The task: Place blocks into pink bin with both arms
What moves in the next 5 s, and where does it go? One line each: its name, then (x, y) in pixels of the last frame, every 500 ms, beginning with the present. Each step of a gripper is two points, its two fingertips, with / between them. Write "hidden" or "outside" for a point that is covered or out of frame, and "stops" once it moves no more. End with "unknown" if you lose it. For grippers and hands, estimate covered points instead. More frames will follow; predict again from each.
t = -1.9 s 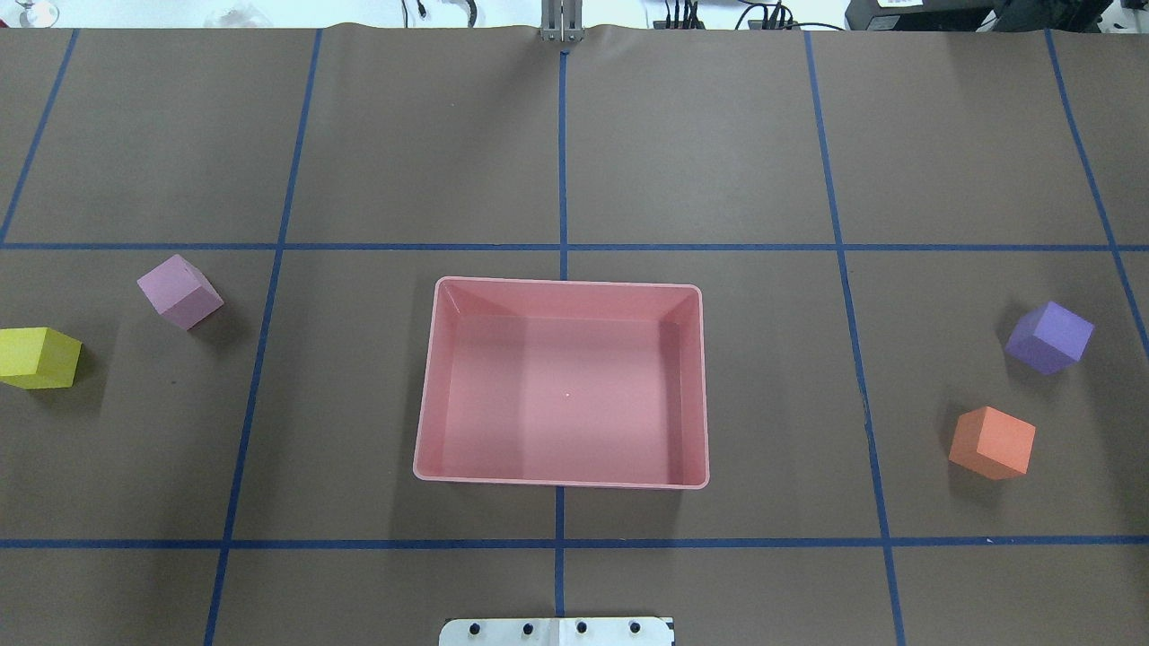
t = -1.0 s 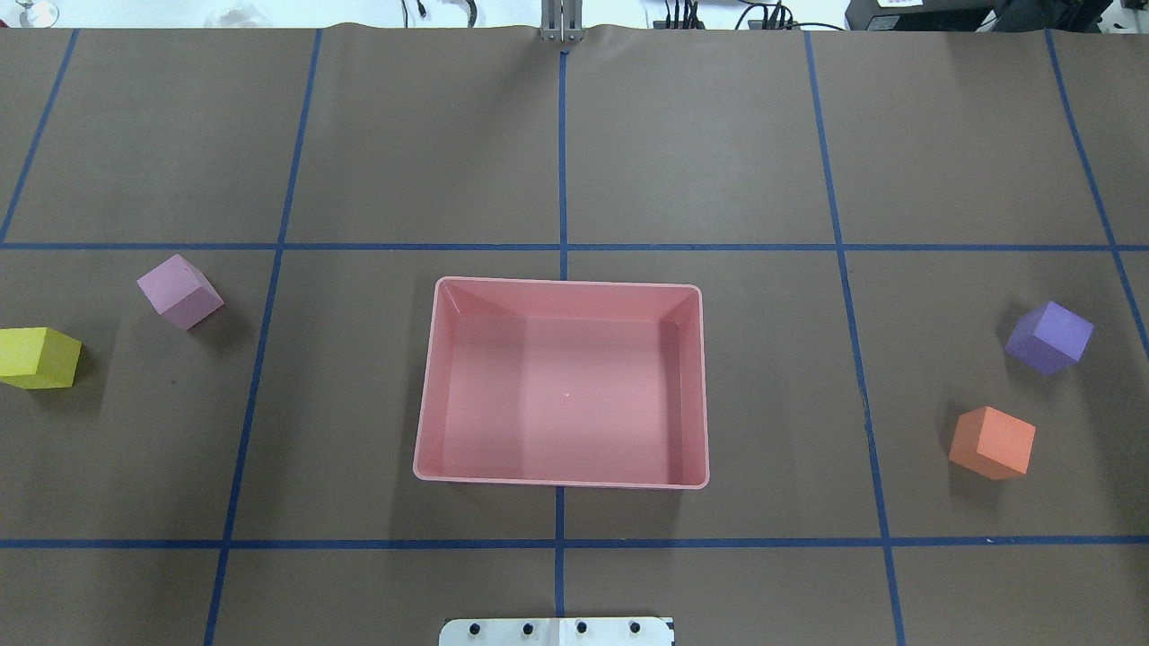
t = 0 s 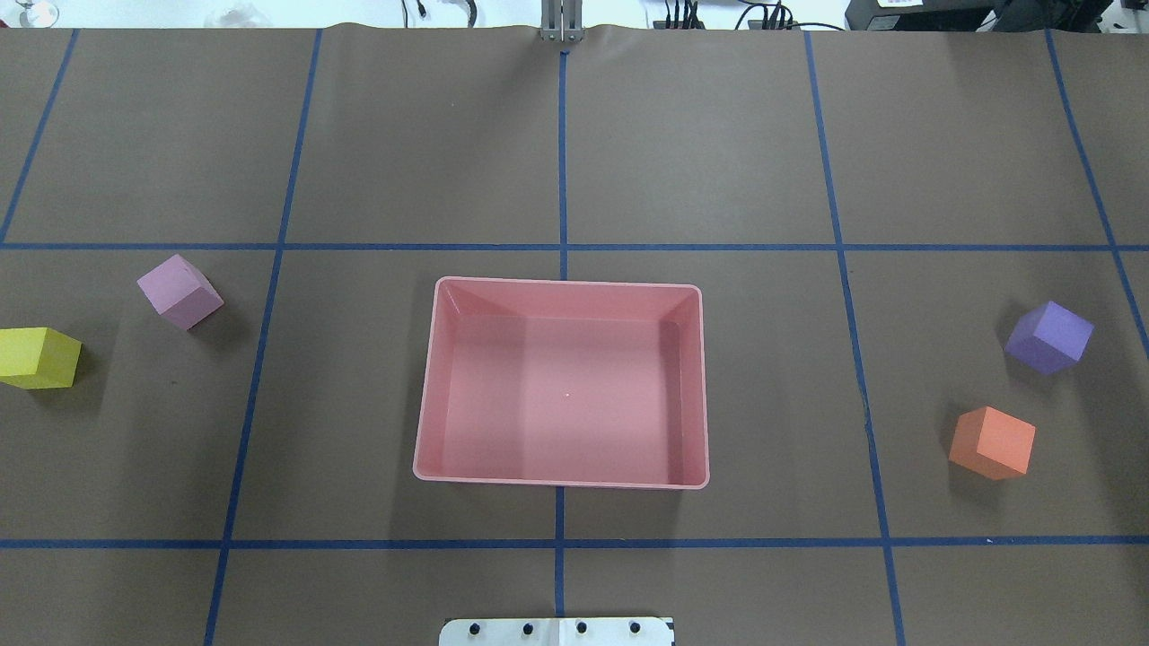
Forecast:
yellow block: (38, 357) (38, 357) (38, 357) (38, 357) (38, 357) (42, 354) (58, 342) (133, 288) (262, 294) (435, 360) (555, 413)
robot's left gripper: outside outside outside/(56, 312) outside/(59, 332) outside/(64, 354) (9, 358)/(68, 368) (41, 346)/(80, 355) (98, 295)/(139, 305) (268, 275)/(314, 281) (463, 365)/(515, 371) (524, 407)/(590, 417)
robot's right gripper: outside outside outside outside outside outside outside outside outside outside (1130, 247)/outside

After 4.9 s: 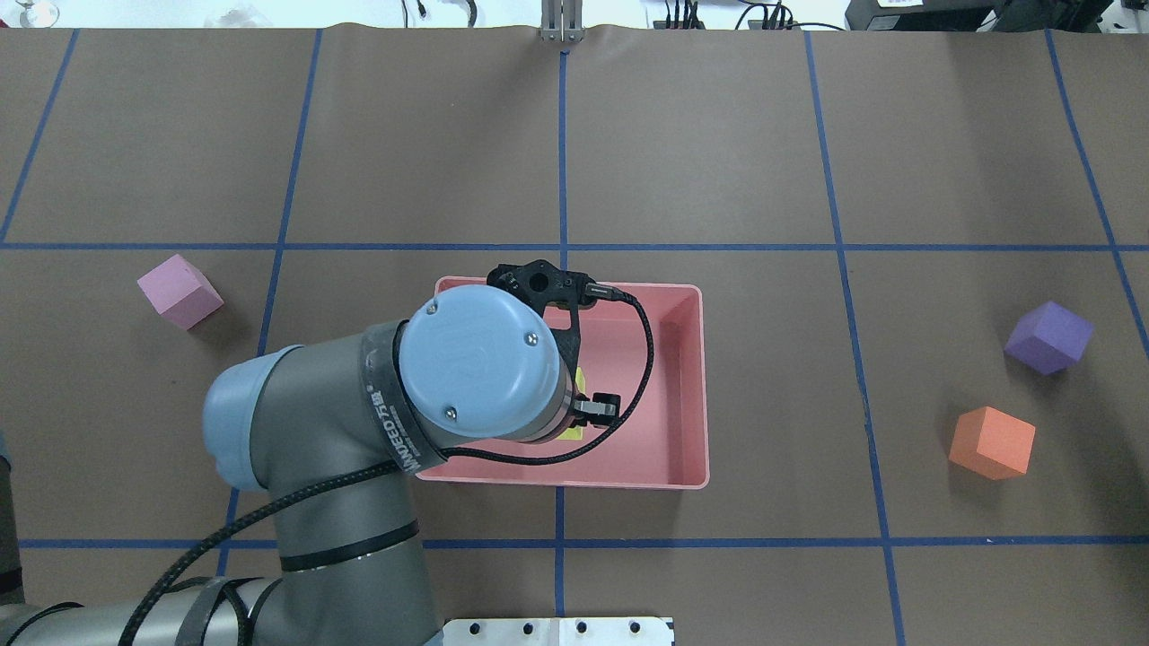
yellow block: (557, 406) (552, 431) (549, 449) stops
orange block: (991, 443) (991, 443) (991, 443) (991, 443) (991, 443) (992, 444) (992, 444) (976, 435) (939, 388) (842, 333) (721, 344)
robot's left gripper: (525, 405)/(577, 413) (453, 360)/(538, 380) (306, 249)/(384, 279) (288, 234)/(366, 266) (288, 234)/(366, 265) (287, 234)/(366, 266) (286, 235)/(364, 266) (260, 215)/(337, 251) (177, 192)/(245, 235) (143, 204)/(199, 245) (133, 215)/(182, 255)
robot's right gripper: outside (1092, 273)/outside (1032, 320)/(1102, 340) (998, 376)/(1070, 398) (976, 406)/(1046, 431) (978, 423)/(1048, 447) (975, 429)/(1041, 451) (959, 422)/(1005, 435) (918, 376)/(962, 386) (830, 318)/(877, 331) (701, 301)/(753, 313)

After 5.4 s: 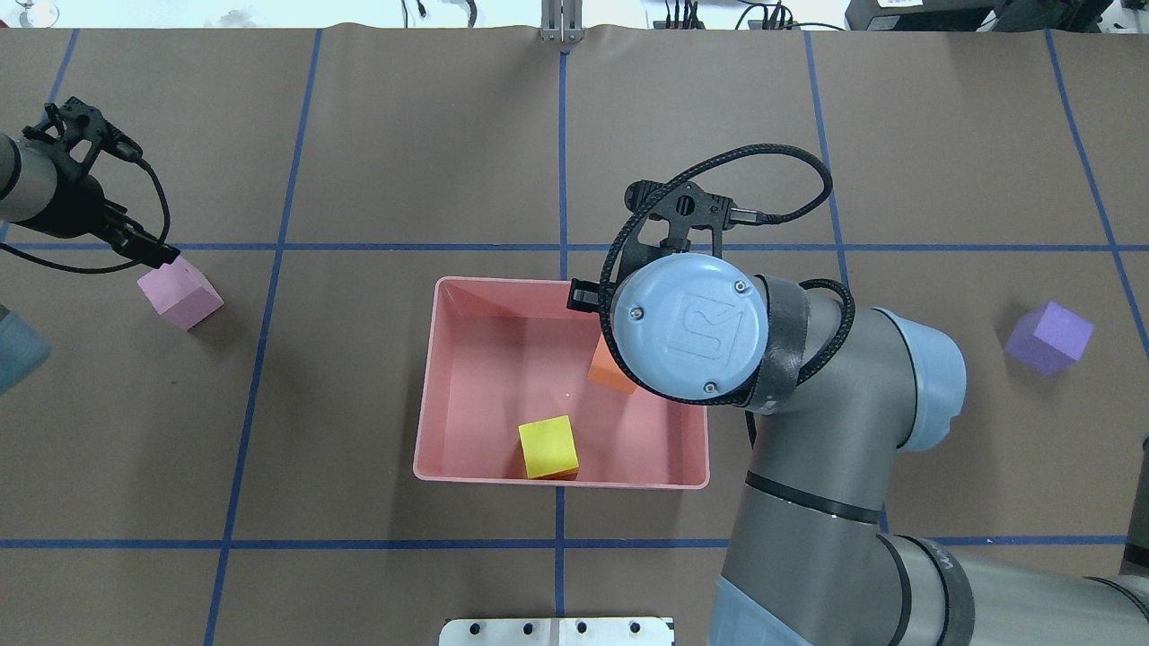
pink block: (179, 293) (179, 293) (179, 293) (179, 293) (181, 294) (192, 296) (231, 297) (331, 315) (432, 332) (494, 362) (517, 386)
robot's left gripper: (126, 217)/(175, 256) (130, 220)/(177, 260) (138, 233)/(183, 273) (149, 263)/(191, 304) (155, 280)/(195, 321) (171, 292)/(208, 327) (213, 290)/(240, 313) (282, 263)/(319, 278) (405, 320)/(449, 332) (451, 345)/(516, 364) (448, 341)/(519, 362)
robot's right gripper: (604, 304)/(675, 318) (600, 297)/(685, 306) (639, 266)/(726, 270) (661, 250)/(749, 254) (675, 253)/(763, 255) (742, 212)/(830, 205) (874, 154)/(960, 136) (958, 174)/(1030, 155) (1028, 247)/(1090, 219) (1052, 283)/(1103, 246) (1040, 324)/(1077, 283)

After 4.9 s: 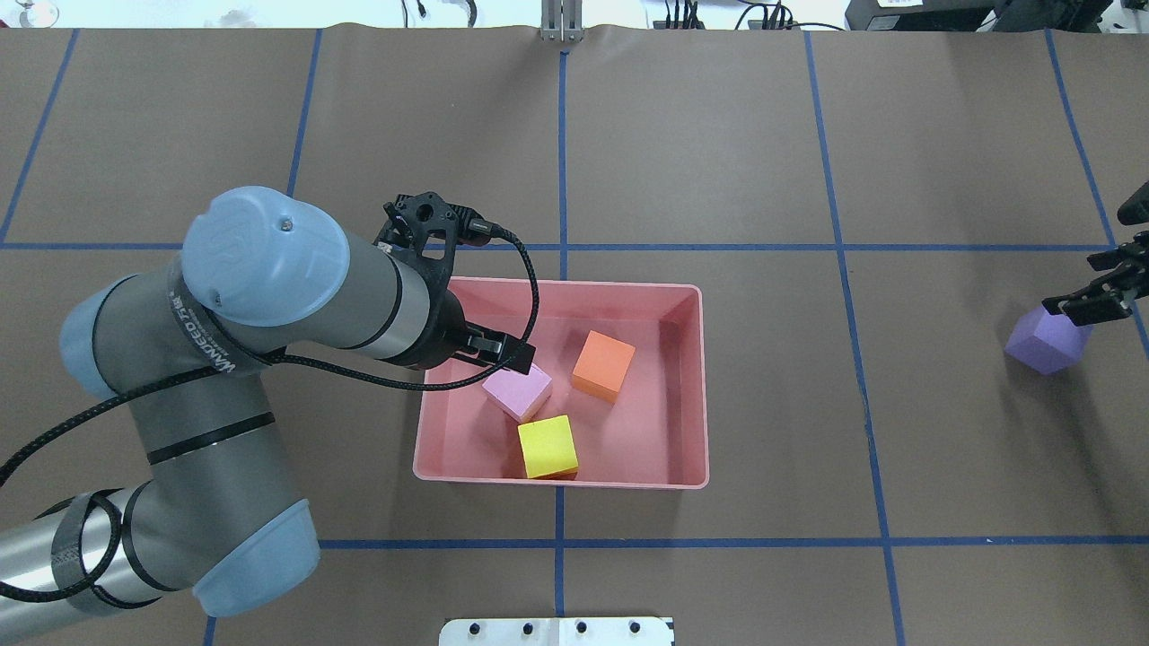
purple block: (1048, 337) (1048, 337) (1048, 337) (1047, 339) (1006, 312) (963, 284) (856, 317) (750, 350) (643, 383) (632, 403) (625, 423)
robot's left gripper: (448, 342)/(520, 362) (447, 340)/(518, 361) (445, 338)/(516, 359) (436, 326)/(506, 349) (334, 250)/(397, 284) (161, 188)/(215, 230) outside/(46, 189) outside outside outside outside
robot's right gripper: (1047, 309)/(1088, 269) (1038, 355)/(1071, 310) (1047, 372)/(1079, 326) (1039, 369)/(1067, 332) (1011, 343)/(1039, 322) (950, 300)/(985, 292) (835, 268)/(877, 272) (685, 294)/(737, 305) (616, 377)/(678, 387) (630, 374)/(714, 384) (707, 268)/(795, 268)

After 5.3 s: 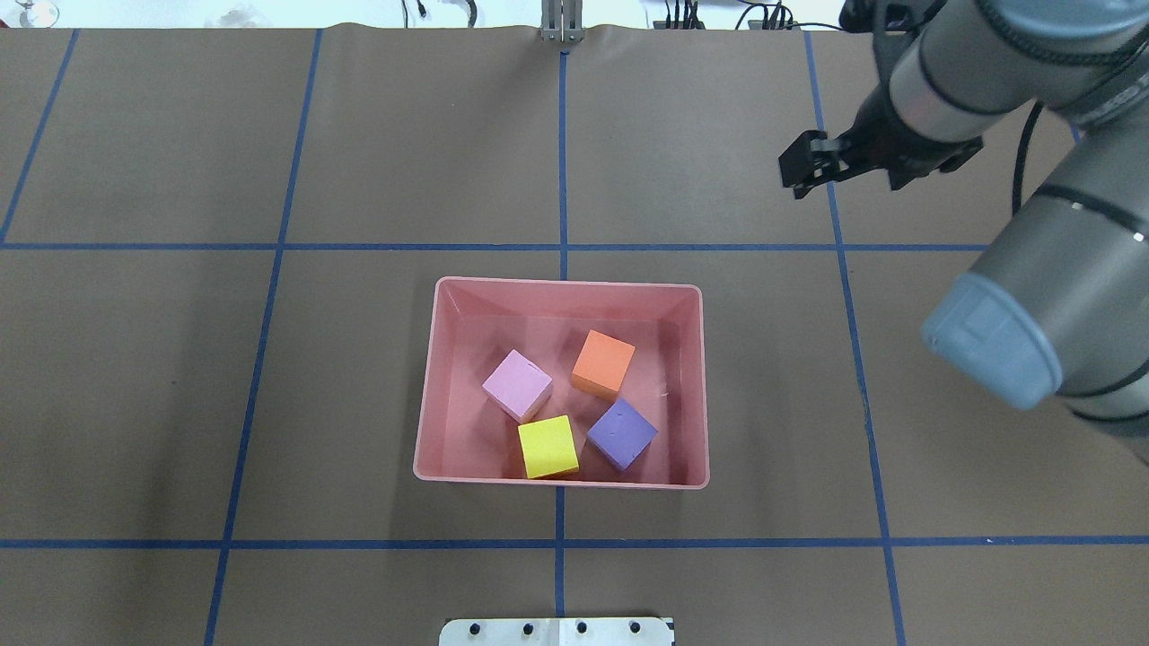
robot's right gripper: (794, 199)/(881, 190) (983, 110)/(1065, 91) (1141, 124)/outside outside outside outside outside outside stops

